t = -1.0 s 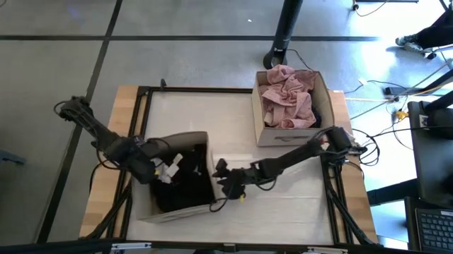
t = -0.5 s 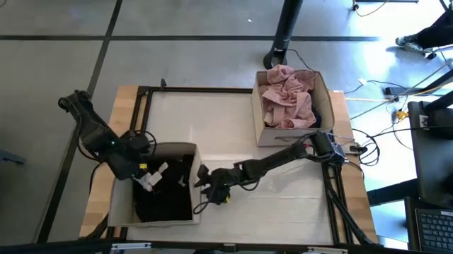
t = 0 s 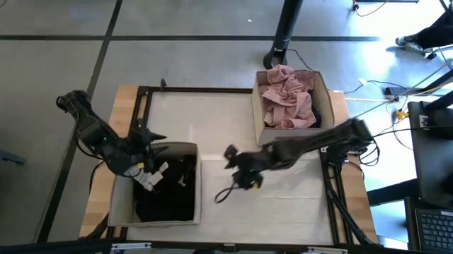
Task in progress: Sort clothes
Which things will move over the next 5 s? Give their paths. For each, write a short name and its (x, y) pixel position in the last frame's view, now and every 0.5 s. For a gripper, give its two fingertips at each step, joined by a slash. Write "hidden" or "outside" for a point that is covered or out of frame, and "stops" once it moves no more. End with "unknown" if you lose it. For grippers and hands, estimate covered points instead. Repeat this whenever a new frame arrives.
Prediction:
robot's left gripper: (166, 139)/(168, 147) (177, 136)/(177, 136) (173, 124)/(173, 124) (166, 124)/(166, 124) (173, 131)/(173, 131) stops
robot's right gripper: (228, 177)/(222, 170) (264, 166)/(260, 157) (282, 158)/(281, 152) (293, 154)/(293, 153) (287, 156)/(287, 156) (286, 152)/(286, 151) (287, 162)/(287, 162) stops

